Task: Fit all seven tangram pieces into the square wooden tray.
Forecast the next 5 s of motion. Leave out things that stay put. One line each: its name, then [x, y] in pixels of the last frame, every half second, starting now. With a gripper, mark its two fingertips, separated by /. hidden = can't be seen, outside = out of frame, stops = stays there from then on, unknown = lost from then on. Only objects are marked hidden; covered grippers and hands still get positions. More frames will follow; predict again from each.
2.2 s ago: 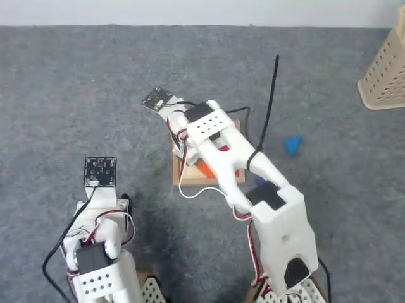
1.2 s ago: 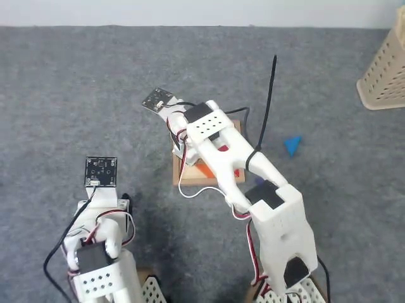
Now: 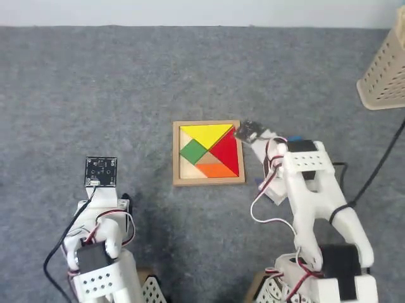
purple triangle: [267, 186] [267, 186] hidden hidden hidden hidden [212, 161] [202, 167] [202, 167] hidden [189, 172]
right gripper: [271, 189]/[288, 175] [265, 193]/[282, 178] [262, 193]/[275, 180] [262, 181]/[275, 169] [241, 172]/[255, 161] [221, 164]/[235, 154] [204, 161]/[219, 151] [195, 167]/[209, 156] [193, 168]/[207, 157] [183, 171]/[198, 158] [188, 163]/[203, 150]

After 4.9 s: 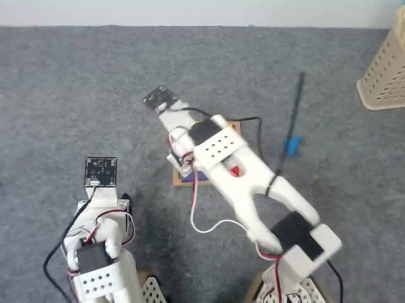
right gripper: [182, 166]/[198, 153] [189, 169]/[204, 156] [188, 175]/[202, 162] [189, 173]/[202, 160] [257, 146]/[276, 141] [280, 142]/[301, 138] [281, 144]/[301, 141] [280, 149]/[300, 145] [281, 145]/[298, 142] [277, 144]/[294, 142] [285, 143]/[302, 142]

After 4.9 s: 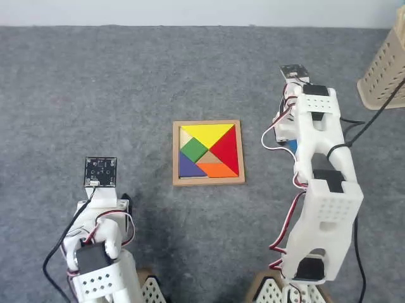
small blue triangle: [294, 144] [300, 145] [304, 149] [307, 150] [250, 141] [195, 135] [180, 138] [181, 140] [184, 138] stops
right gripper: [283, 143]/[301, 141] [290, 143]/[308, 142] [297, 147]/[313, 147] [300, 148]/[315, 149] [242, 140]/[258, 137] [188, 136]/[202, 131] [173, 140]/[188, 134] [174, 141]/[188, 135] [177, 138]/[192, 133] [181, 134]/[196, 129] [180, 136]/[194, 131]

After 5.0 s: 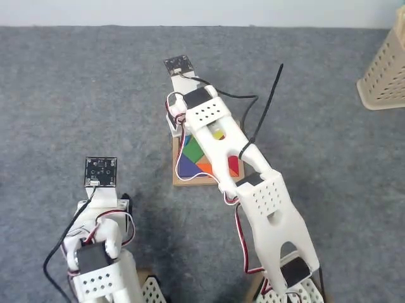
right gripper: [180, 136]/[194, 131] [178, 138]/[193, 133] [178, 135]/[194, 130] [192, 124]/[208, 119] [219, 153]/[235, 148] [255, 183]/[271, 180] [278, 197]/[292, 198] [280, 202]/[294, 203] [283, 208]/[296, 208] [285, 211]/[297, 211] [285, 211]/[297, 211]

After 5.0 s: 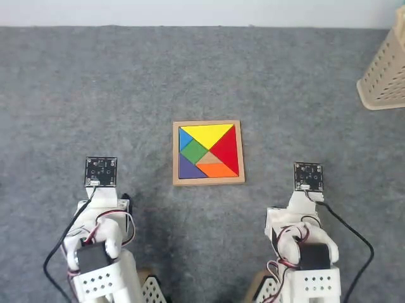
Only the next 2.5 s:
left gripper: [114, 197]/[125, 195] [114, 197]/[125, 195] [114, 197]/[125, 195] [114, 197]/[125, 195] [114, 197]/[125, 195] [126, 195]/[137, 194]

